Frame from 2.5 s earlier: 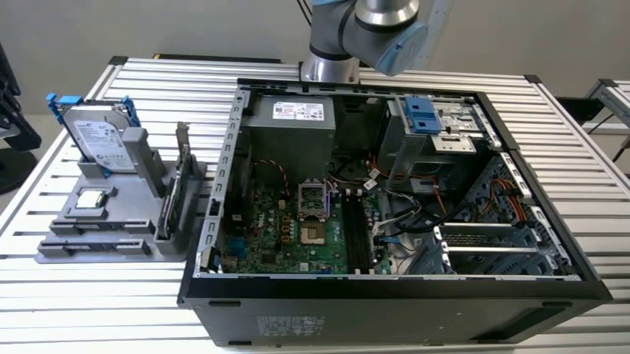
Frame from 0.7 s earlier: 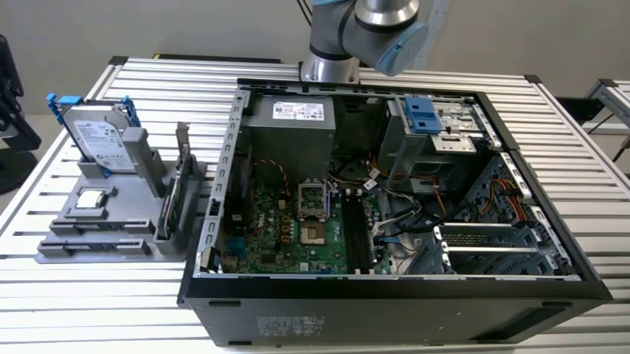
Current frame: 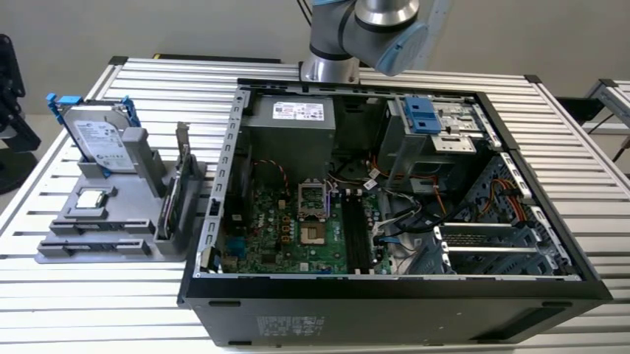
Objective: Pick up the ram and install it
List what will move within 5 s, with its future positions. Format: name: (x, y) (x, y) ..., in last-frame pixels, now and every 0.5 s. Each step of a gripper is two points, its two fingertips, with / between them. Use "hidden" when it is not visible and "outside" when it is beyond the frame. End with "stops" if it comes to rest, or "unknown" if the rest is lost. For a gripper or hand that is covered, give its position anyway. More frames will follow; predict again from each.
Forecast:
gripper: (23, 148)/(23, 148) (21, 148)/(21, 148) (19, 148)/(19, 148) (18, 149)/(18, 149) (17, 149)/(17, 149) (17, 149)/(17, 149) (17, 149)/(17, 149) (17, 149)/(17, 149) outside/(32, 112) stops

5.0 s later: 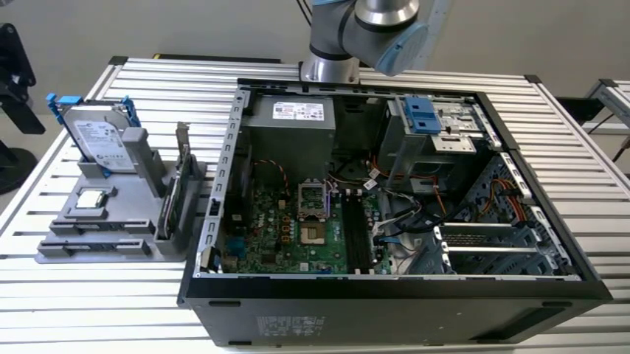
gripper: outside/(32, 113) outside/(34, 115) outside/(35, 117) outside/(37, 119) outside/(38, 121) outside/(40, 123) outside/(41, 125) outside/(43, 127) outside/(44, 129) (0, 189)/(45, 131) (2, 191)/(47, 133)

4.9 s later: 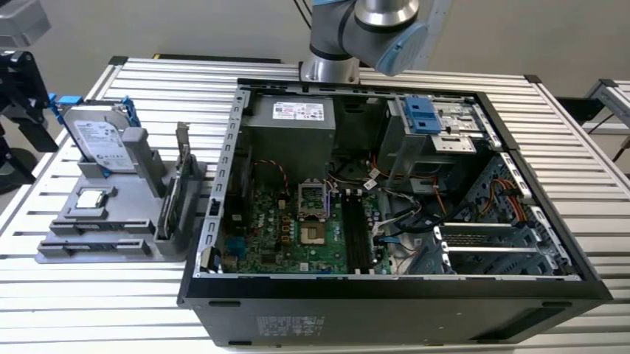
gripper: (2, 191)/(46, 132) (4, 192)/(48, 134) (6, 194)/(49, 136) (8, 197)/(51, 139) (10, 199)/(52, 141) (12, 201)/(53, 143) (13, 202)/(54, 144) (15, 203)/(55, 145) (16, 204)/(56, 147) stops

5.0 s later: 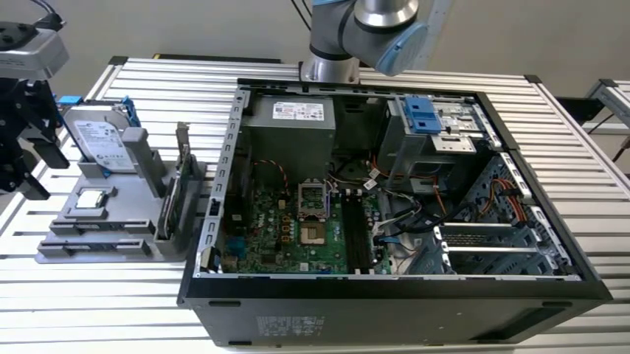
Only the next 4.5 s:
gripper: (20, 208)/(58, 150) (21, 209)/(59, 152) (23, 211)/(60, 154) (25, 213)/(62, 156) (27, 214)/(63, 158) (28, 216)/(64, 159) (30, 218)/(65, 161) (31, 219)/(66, 162) stops

